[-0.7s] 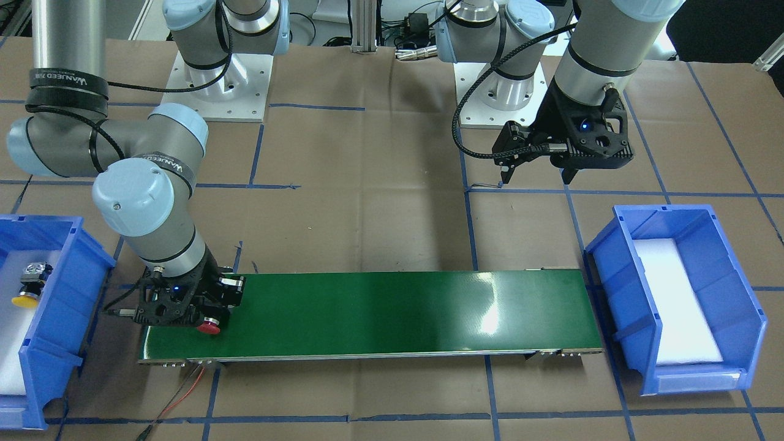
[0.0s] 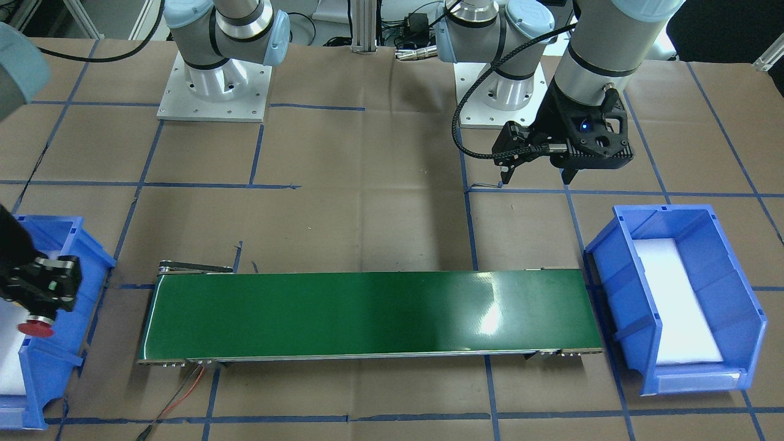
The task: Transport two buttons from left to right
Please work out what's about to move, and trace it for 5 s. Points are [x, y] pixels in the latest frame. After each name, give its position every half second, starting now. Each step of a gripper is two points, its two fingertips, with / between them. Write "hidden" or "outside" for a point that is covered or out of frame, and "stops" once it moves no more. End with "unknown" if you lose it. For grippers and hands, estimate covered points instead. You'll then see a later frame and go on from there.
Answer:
red push button: [39, 317] hidden hidden hidden hidden [2, 343] [4, 345] stops
robot's right gripper: [66, 304]/[34, 305] outside outside outside [7, 338]/outside [11, 338]/outside [13, 338]/outside [14, 336]/outside outside outside [90, 205]/[23, 220]

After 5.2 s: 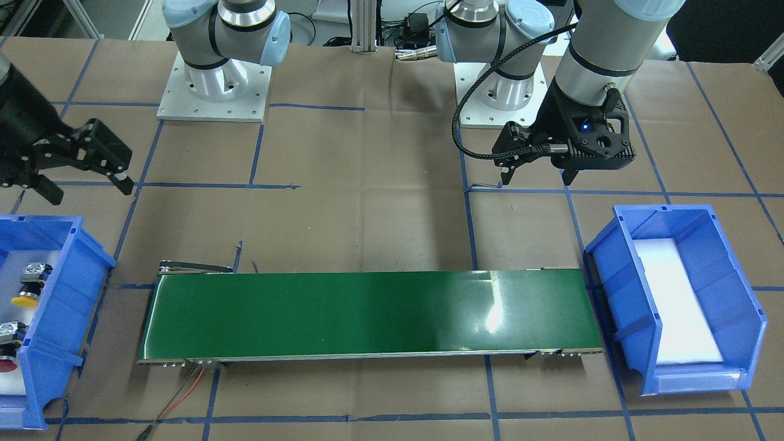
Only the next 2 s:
robot's right gripper: [132, 187]/[67, 195] [214, 139]/[153, 138] [220, 143]/[158, 140] [219, 154]/[157, 152] [219, 155]/[156, 154]

